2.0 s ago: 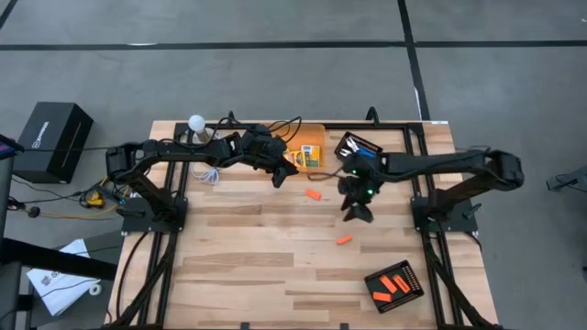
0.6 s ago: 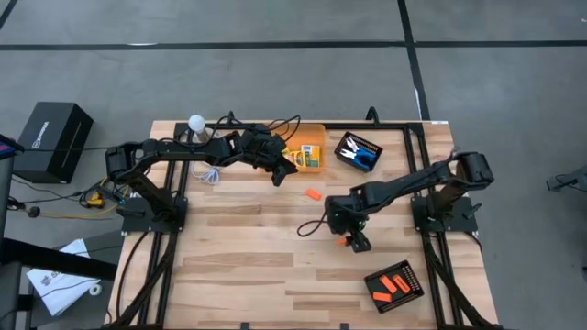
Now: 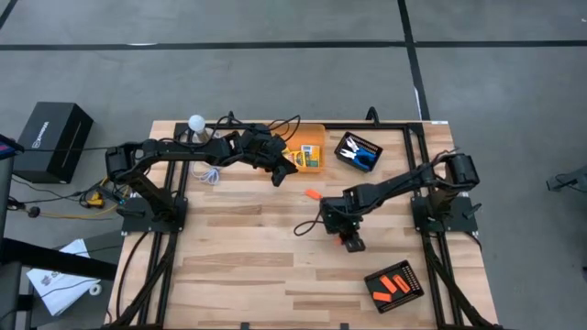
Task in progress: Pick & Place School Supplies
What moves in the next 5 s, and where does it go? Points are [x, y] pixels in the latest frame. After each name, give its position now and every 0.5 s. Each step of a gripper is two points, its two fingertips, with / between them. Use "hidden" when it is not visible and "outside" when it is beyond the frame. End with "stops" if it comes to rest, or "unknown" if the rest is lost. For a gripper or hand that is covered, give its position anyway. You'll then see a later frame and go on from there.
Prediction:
orange eraser: [342, 240] [340, 230] [368, 244] [382, 267] [386, 284] [389, 285] [396, 286] stops
robot's left gripper: [296, 168]/[297, 171] [296, 168]/[297, 171] [296, 168]/[297, 171] [296, 167]/[297, 171] [296, 168]/[297, 171] [298, 176]/[298, 180] [300, 186]/[302, 190] [305, 196]/[305, 196] [313, 196]/[313, 196] [316, 189]/[316, 189] [317, 196]/[317, 196]
robot's right gripper: [344, 245]/[342, 240] [338, 234]/[338, 233] [365, 238]/[365, 237] [389, 278]/[389, 277] [392, 289]/[393, 286] [389, 292]/[391, 284] [382, 269]/[382, 265] [366, 246]/[367, 242] [365, 244]/[366, 240] [368, 248]/[368, 245] [369, 248]/[369, 244]

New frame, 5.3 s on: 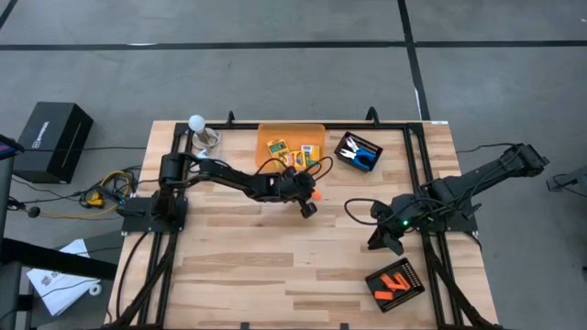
robot's left gripper: [314, 191]/[314, 191] [313, 197]/[313, 197] [316, 197]/[316, 197] [314, 190]/[314, 190] [315, 195]/[315, 195] [314, 199]/[314, 199] [309, 209]/[309, 209] [309, 207]/[309, 207] [310, 191]/[310, 191] stops

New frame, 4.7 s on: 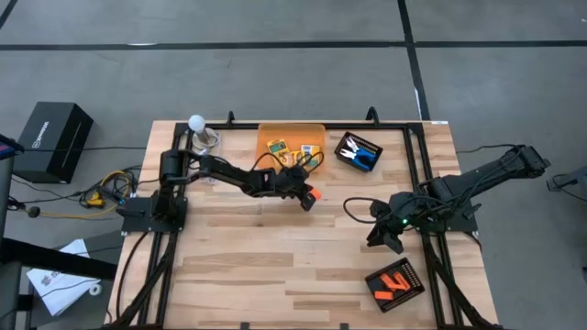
robot's left gripper: [312, 188]/[312, 188] [307, 195]/[307, 195] [315, 193]/[315, 193] [311, 191]/[311, 191] [310, 194]/[310, 194] [309, 202]/[309, 202] [306, 207]/[306, 207] [314, 184]/[314, 184] [292, 151]/[292, 151] [274, 156]/[274, 156] [274, 156]/[274, 156]
robot's right gripper: [368, 245]/[368, 241] [368, 245]/[368, 241] [367, 245]/[367, 241] [367, 245]/[367, 240] [367, 245]/[367, 240] [367, 245]/[367, 240] [368, 246]/[367, 241] [348, 220]/[349, 219] [324, 202]/[324, 202] [320, 191]/[320, 191] [320, 192]/[320, 192]

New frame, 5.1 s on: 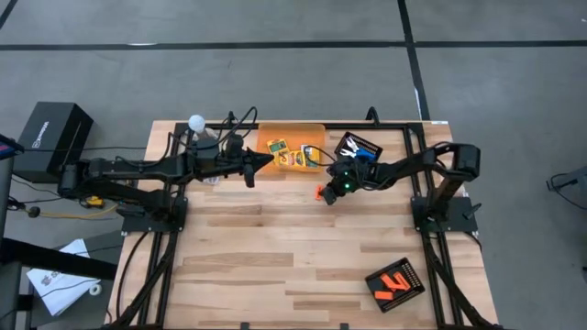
robot's right gripper: [319, 194]/[319, 194] [317, 195]/[317, 195] [321, 197]/[321, 197] [324, 200]/[324, 200] [324, 200]/[324, 200] [328, 222]/[328, 222] [330, 217]/[330, 215] [333, 193]/[332, 182] [325, 193]/[322, 183] [323, 197]/[320, 189] [320, 196]/[317, 188]

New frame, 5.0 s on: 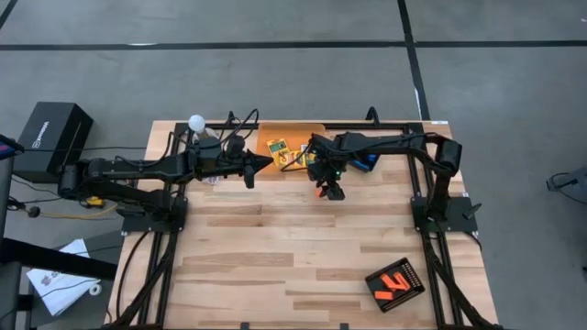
robot's right gripper: [320, 196]/[317, 188] [322, 195]/[320, 187] [322, 197]/[320, 189] [321, 197]/[319, 190] [321, 198]/[320, 191] [323, 199]/[322, 193] [324, 199]/[323, 193] [328, 197]/[328, 197] [330, 191]/[330, 190] [328, 203]/[325, 193] [325, 202]/[325, 200]

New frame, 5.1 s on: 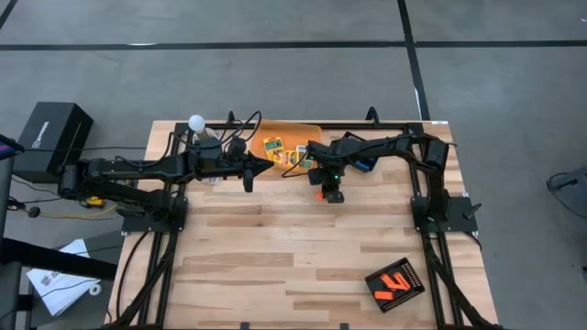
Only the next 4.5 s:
orange eraser: [322, 195] [336, 206] stops
robot's left gripper: [274, 163]/[274, 163] [275, 161]/[275, 161] [276, 162]/[276, 162] [310, 196]/[310, 196] [302, 165]/[302, 165] [298, 162]/[298, 162] stops
robot's right gripper: [324, 203]/[324, 202] [337, 202]/[337, 202] [346, 215]/[346, 215] [341, 194]/[341, 194] [337, 206]/[337, 206] [332, 209]/[332, 209] [340, 201]/[340, 201] stops

